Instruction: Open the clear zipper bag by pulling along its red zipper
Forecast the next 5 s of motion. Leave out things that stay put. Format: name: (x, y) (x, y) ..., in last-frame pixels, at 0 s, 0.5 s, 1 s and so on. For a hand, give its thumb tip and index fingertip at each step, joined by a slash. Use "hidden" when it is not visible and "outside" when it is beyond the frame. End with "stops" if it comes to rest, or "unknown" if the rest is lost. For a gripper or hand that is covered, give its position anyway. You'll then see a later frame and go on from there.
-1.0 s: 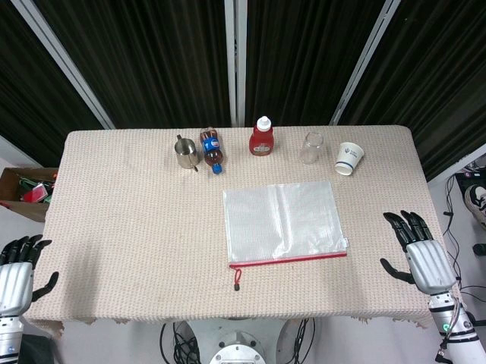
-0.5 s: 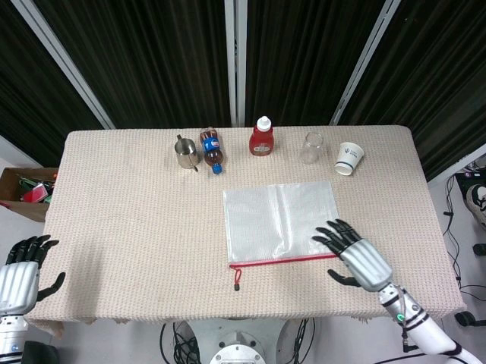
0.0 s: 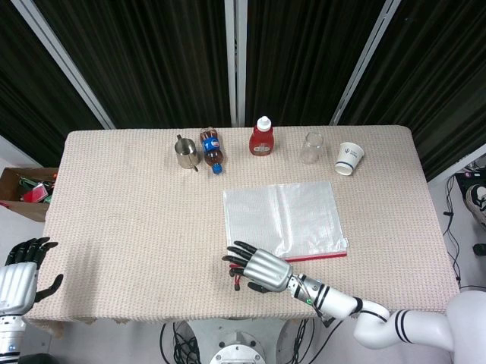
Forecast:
clear zipper bag with red zipper: (283, 223) (283, 223) (283, 223) (283, 223) (280, 223) (276, 223) (274, 224) (272, 224) (270, 225) (267, 226) (265, 227)
left robot hand: (62, 275)/(58, 243) (61, 277)/(57, 245) (61, 278)/(57, 247) (70, 276)/(67, 244) (115, 264)/(117, 237) (173, 254)/(179, 234) (199, 256)/(205, 237) (216, 259)/(221, 240) (221, 260)/(224, 243) (221, 261)/(223, 246) (218, 259)/(220, 246)
right robot hand: (248, 284)/(231, 273) (236, 286)/(226, 275) (233, 285)/(226, 277) (229, 284)/(225, 276) (223, 277)/(219, 270) (216, 268)/(211, 261) (213, 262)/(209, 255) (213, 257)/(208, 251) (212, 256)/(207, 250) (213, 256)/(208, 251) (222, 261)/(218, 255)

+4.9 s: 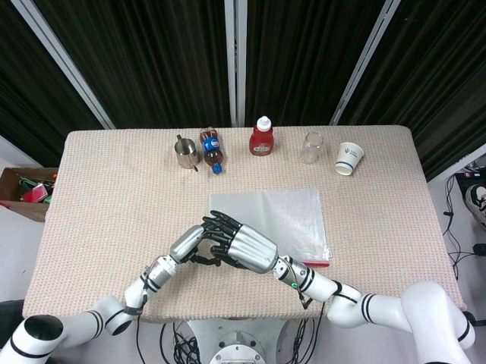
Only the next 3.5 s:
clear zipper bag with red zipper: (267, 227) (260, 227) (260, 234) (254, 235) (241, 225) (235, 214) stops
left robot hand: (219, 260)/(221, 246) (216, 253)/(216, 246) (213, 246)/(211, 240) (205, 233)/(202, 226) (190, 222)/(187, 216) (175, 223)/(172, 217) (171, 234)/(175, 215) (97, 241)/(96, 210)
right robot hand: (219, 260)/(214, 255) (237, 263)/(233, 256) (241, 262)/(238, 256) (244, 267)/(240, 260) (273, 270)/(270, 263) (310, 261)/(308, 255) (317, 263)/(303, 233) (368, 243)/(366, 202)

